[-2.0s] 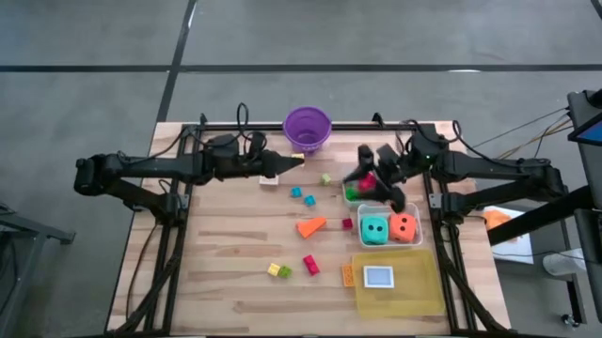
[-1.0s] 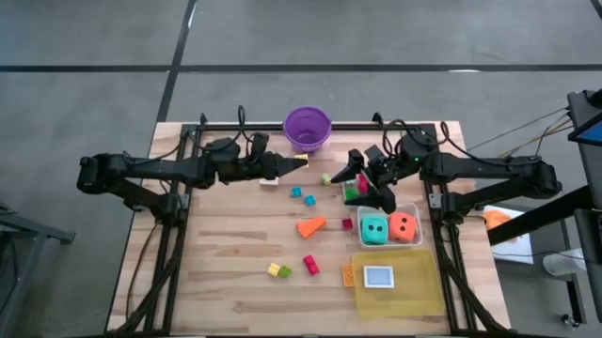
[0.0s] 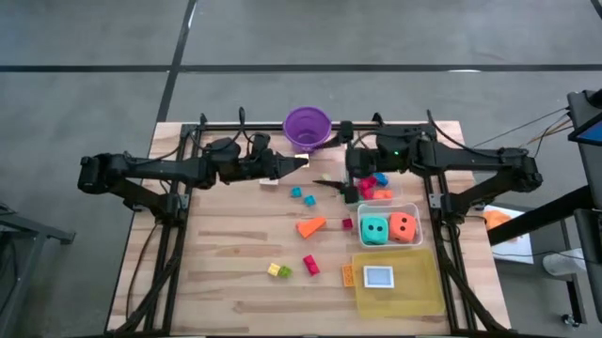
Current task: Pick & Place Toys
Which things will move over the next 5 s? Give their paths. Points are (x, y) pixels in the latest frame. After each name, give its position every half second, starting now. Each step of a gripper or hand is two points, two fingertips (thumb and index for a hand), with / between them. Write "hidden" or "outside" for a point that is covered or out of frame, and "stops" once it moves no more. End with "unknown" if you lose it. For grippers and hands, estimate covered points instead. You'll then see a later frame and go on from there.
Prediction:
yellow toy block: (302, 161) (302, 161) (302, 160) (301, 159) (301, 160) (302, 161) (312, 164) (330, 167) (355, 172) hidden hidden
robot's left gripper: (308, 162)/(308, 162) (307, 161)/(307, 160) (307, 161)/(307, 160) (307, 159)/(307, 158) (307, 158)/(306, 158) (309, 160)/(308, 159) (310, 161)/(308, 159) (301, 169)/(308, 168) (279, 169)/(294, 167) (267, 169)/(286, 166) (256, 166)/(277, 166)
robot's right gripper: (314, 179)/(312, 148) (301, 178)/(299, 153) (300, 169)/(300, 159) (300, 176)/(299, 154) (299, 170)/(298, 157) (300, 173)/(299, 161) (305, 172)/(304, 160) (326, 176)/(326, 166) (357, 181)/(358, 174) (360, 187)/(364, 182) (358, 186)/(362, 181)

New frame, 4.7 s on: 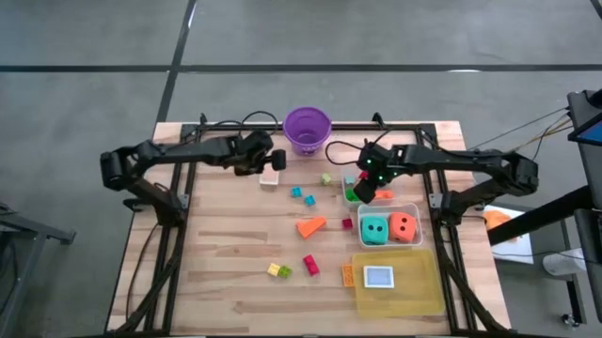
white card box: (270, 175) (270, 175) (270, 175) (269, 175) (269, 175) (269, 175) (269, 175) (268, 175) (266, 174) (295, 185) (321, 201)
robot's left gripper: (264, 169)/(284, 166) (258, 165)/(279, 166) (257, 170)/(278, 173) (258, 172)/(278, 176) (258, 174)/(279, 177) (258, 174)/(279, 178) (259, 174)/(279, 178) (259, 175)/(276, 178) (260, 176)/(275, 180) (287, 182)/(298, 186) (322, 204)/(325, 205)
robot's right gripper: (360, 188)/(364, 183) (358, 186)/(362, 181) (359, 185)/(364, 180) (359, 185)/(362, 179) (360, 193)/(363, 186) (359, 195)/(362, 188) (358, 198)/(364, 184) (353, 193)/(360, 179) (349, 188)/(357, 175) (353, 193)/(355, 176) (349, 198)/(345, 175)

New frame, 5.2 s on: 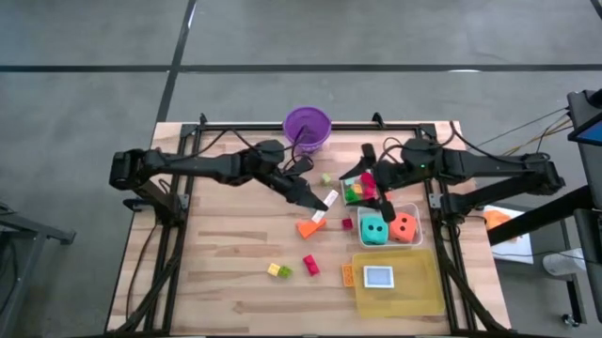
white card box: (325, 207) (327, 204) (327, 207) (326, 211) (326, 215) (337, 217) (360, 219) (383, 220) (412, 253) (409, 277) (408, 280)
robot's left gripper: (323, 208)/(326, 209) (330, 205)/(329, 207) (331, 204)/(329, 206) (331, 206)/(328, 208) (331, 206)/(328, 207) (333, 197)/(331, 198) (325, 193)/(328, 193) (282, 190)/(292, 196) (268, 188)/(279, 198) stops
robot's right gripper: (346, 204)/(339, 181) (339, 213)/(329, 190) (335, 207)/(330, 195) (335, 213)/(332, 209) (335, 213)/(332, 209) (338, 212)/(335, 208) (354, 200)/(353, 196) (385, 208)/(386, 206) (412, 247)/(412, 245) (410, 274)/(410, 271) (408, 277)/(407, 274)

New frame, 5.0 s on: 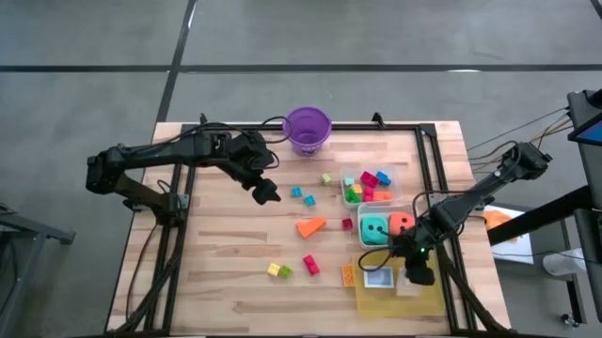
robot's left gripper: (269, 189)/(278, 199) (269, 189)/(278, 199) (269, 189)/(279, 199) (269, 188)/(279, 198) (269, 188)/(279, 198) (269, 188)/(279, 198) (269, 188)/(279, 198) (268, 188)/(279, 198) (268, 188)/(279, 198) (266, 192)/(277, 202) (268, 234)/(269, 256)
robot's right gripper: (408, 277)/(407, 274) (407, 277)/(406, 274) (405, 275)/(404, 272) (404, 274)/(404, 271) (404, 275)/(403, 270) (405, 276)/(404, 270) (404, 277)/(403, 271) (402, 280)/(401, 267) (401, 278)/(400, 264) (398, 279)/(398, 265) (381, 277)/(380, 262)

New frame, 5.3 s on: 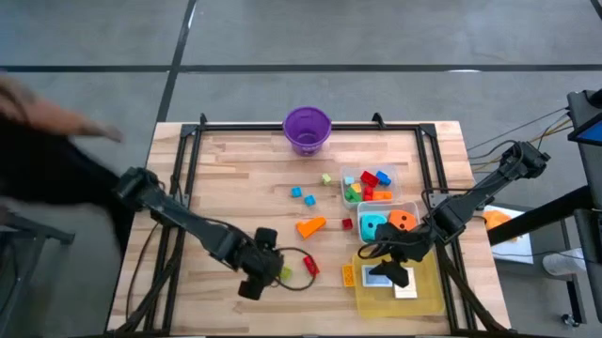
yellow toy block: hidden hidden hidden hidden (314, 221) (316, 205) (318, 188) (317, 188) (316, 189) (318, 188) (326, 183)
human hand: (115, 130)/(122, 139) (149, 83)/(150, 92) outside outside outside outside outside outside outside outside outside
robot's left gripper: (275, 255)/(269, 278) (279, 264)/(270, 283) (276, 266)/(269, 281) (272, 272)/(269, 280) (299, 255)/(298, 262) (321, 197)/(321, 199) (322, 185)/(321, 188) (322, 186)/(321, 188) stops
robot's right gripper: (369, 273)/(369, 259) (369, 275)/(370, 261) (371, 277)/(371, 263) (365, 275)/(365, 260) (352, 259)/(349, 237) (325, 210)/(337, 189) (318, 209)/(328, 187) (312, 204)/(321, 181) (312, 192)/(316, 182) (311, 191)/(315, 180) (306, 194)/(310, 184)

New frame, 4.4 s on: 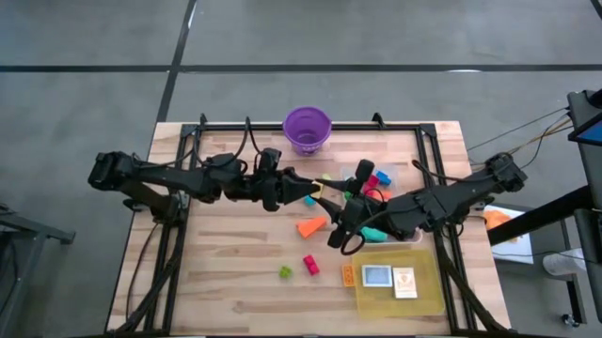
yellow toy block: (317, 189) (324, 184) (332, 180) (338, 177) hidden hidden hidden hidden hidden hidden hidden
robot's left gripper: (322, 186)/(320, 190) (323, 185)/(320, 192) (323, 187)/(320, 195) (301, 182)/(307, 190) (272, 199)/(286, 208) (265, 213)/(280, 221) (269, 215)/(283, 222) stops
robot's right gripper: (312, 191)/(316, 180) (307, 193)/(310, 182) (309, 194)/(312, 184) (335, 183)/(338, 174) (358, 164)/(363, 159) (362, 187)/(367, 184) (352, 192)/(357, 189) (354, 185)/(359, 182) stops

